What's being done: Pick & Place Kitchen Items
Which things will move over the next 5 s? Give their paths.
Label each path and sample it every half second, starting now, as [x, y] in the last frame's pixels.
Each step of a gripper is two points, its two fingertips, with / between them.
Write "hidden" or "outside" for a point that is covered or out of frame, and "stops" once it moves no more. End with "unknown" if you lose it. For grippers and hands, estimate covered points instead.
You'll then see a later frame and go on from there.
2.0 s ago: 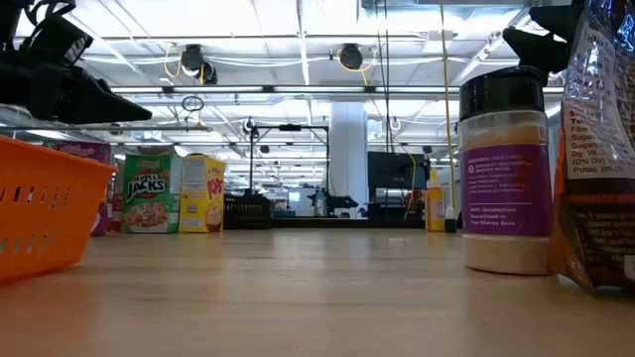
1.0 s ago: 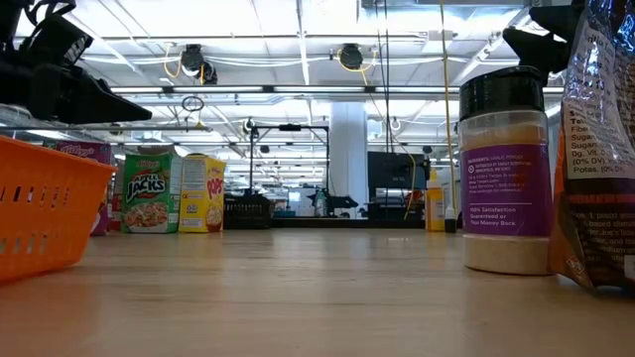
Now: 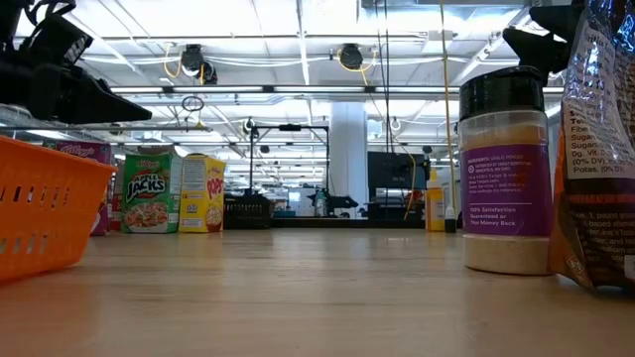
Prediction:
robot's left gripper: [153, 114]/[150, 114] [153, 114]/[150, 114] [154, 112]/[151, 110] [154, 113]/[151, 110] [154, 113]/[151, 110] [154, 113]/[151, 110] [154, 113]/[151, 110] [154, 113]/[151, 110] [154, 113]/[151, 110] [154, 113]/[151, 110] [155, 103]/[153, 95]
robot's right gripper: [522, 52]/[500, 68] [522, 49]/[500, 65] [483, 135]/[482, 142] [489, 145]/[489, 148] [528, 164]/[529, 165] [535, 185]/[540, 184] [538, 204]/[544, 202] [530, 220]/[537, 218] [533, 224]/[538, 222] [534, 224]/[536, 223] [487, 169]/[488, 170]

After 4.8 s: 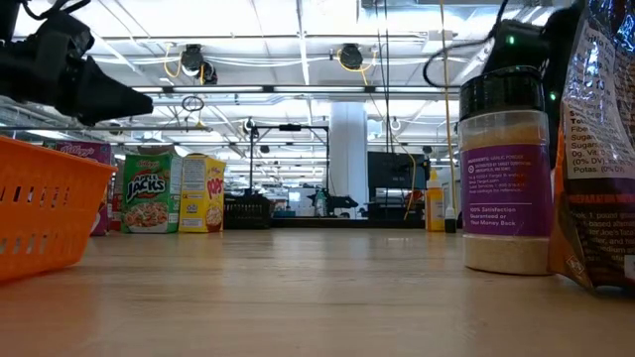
small shaker bottle with white cap: hidden [446, 118] [374, 68] [342, 22] [335, 2] [338, 2] [338, 2] [337, 2] [338, 2] [332, 2] [238, 22]
robot's left gripper: [155, 107]/[153, 101] [157, 81]/[153, 69] [189, 35]/[185, 19] [266, 0]/outside outside [332, 6]/outside outside [347, 8]/outside outside [336, 18]/[336, 13] [247, 32]/[247, 27]
robot's right gripper: [512, 200]/[513, 201] [439, 116]/[440, 118] [369, 71]/[369, 74] outside/[337, 4] outside outside outside outside outside [344, 1]/[342, 11] [360, 13]/[358, 22]

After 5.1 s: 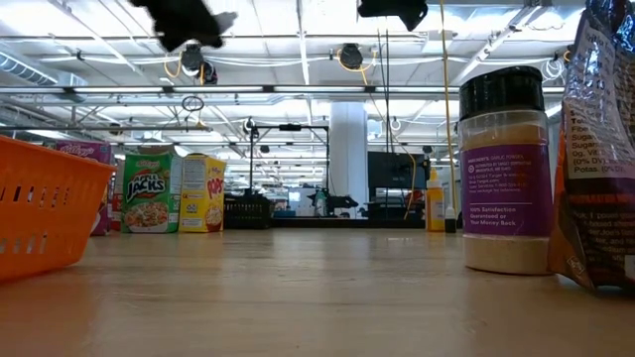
small shaker bottle with white cap: [215, 27] [109, 6] [40, 24] [3, 36] hidden hidden hidden hidden hidden hidden hidden
robot's left gripper: [218, 40]/[217, 34] [103, 23]/[96, 14] [16, 54]/[1, 42] outside outside [59, 124]/[14, 92] [153, 141]/[135, 123] [187, 147]/[175, 133] [194, 147]/[183, 133] stops
robot's right gripper: [361, 14]/[359, 23] [361, 16]/[359, 24] [361, 15]/[359, 23] [361, 15]/[359, 23] [361, 16]/[359, 23] [381, 73]/[383, 75] [431, 140]/[435, 140] [477, 166]/[483, 165] [488, 176]/[498, 175] [488, 175]/[498, 174] [494, 178]/[504, 177]

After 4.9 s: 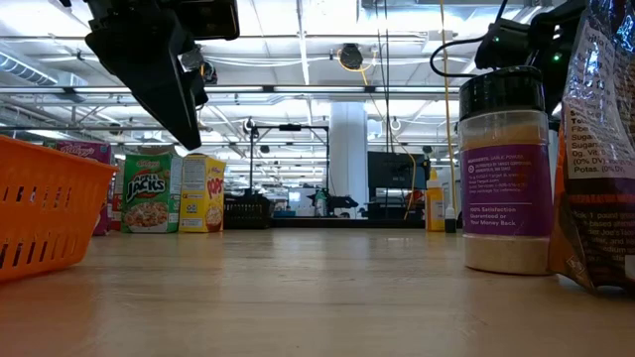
dark sauce bottle with pointed nozzle: hidden hidden hidden hidden hidden hidden hidden [397, 79] [335, 38] [315, 28] [314, 27]
robot's left gripper: [196, 145]/[185, 131] [197, 145]/[186, 130] [196, 145]/[186, 130] [196, 145]/[186, 130] [196, 145]/[186, 130] [201, 145]/[192, 132] [216, 144]/[211, 135] [248, 82]/[248, 70] [279, 46]/[280, 30] [291, 50]/[295, 25] [320, 36]/[325, 2]
robot's right gripper: [492, 176]/[502, 175] [501, 183]/[511, 182] [500, 191]/[510, 190] [509, 195]/[518, 192] [515, 196]/[523, 194] [506, 178]/[515, 177] [452, 114]/[458, 118] [385, 46]/[387, 56] [332, 10]/[332, 24] outside/[319, 9] outside/[319, 8]

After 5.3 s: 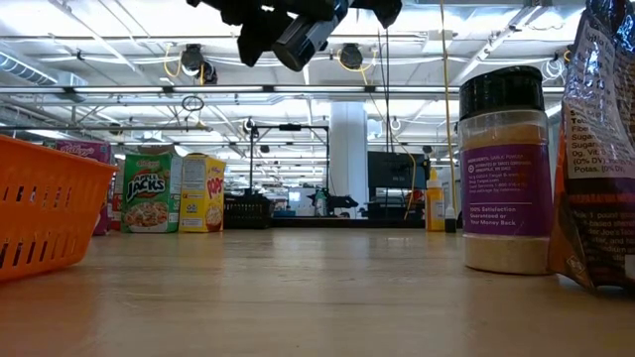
dark sauce bottle with pointed nozzle: [314, 28] [312, 31] [232, 47] [120, 7] hidden hidden hidden hidden hidden hidden hidden
robot's left gripper: [327, 42]/[332, 14] [327, 34]/[328, 22] [238, 63]/[238, 54] [138, 8]/outside outside outside outside outside outside outside outside
robot's right gripper: outside/[320, 9] outside/[322, 17] [342, 8]/[340, 26] [345, 17]/[343, 32] stops

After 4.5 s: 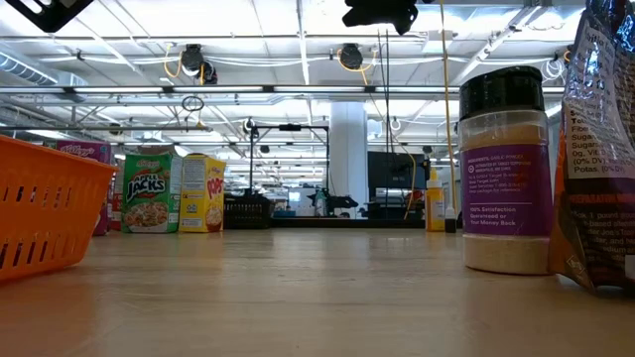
robot's left gripper: outside outside outside outside outside outside [215, 9]/outside [224, 101]/[234, 93] [197, 134]/[211, 134] [192, 148]/[206, 148] [193, 166]/[208, 164]
robot's right gripper: [345, 16]/[343, 32] [345, 16]/[343, 32] [345, 16]/[343, 32] [344, 16]/[343, 32] [344, 16]/[343, 32] [345, 18]/[343, 34] [346, 30]/[344, 44] stops

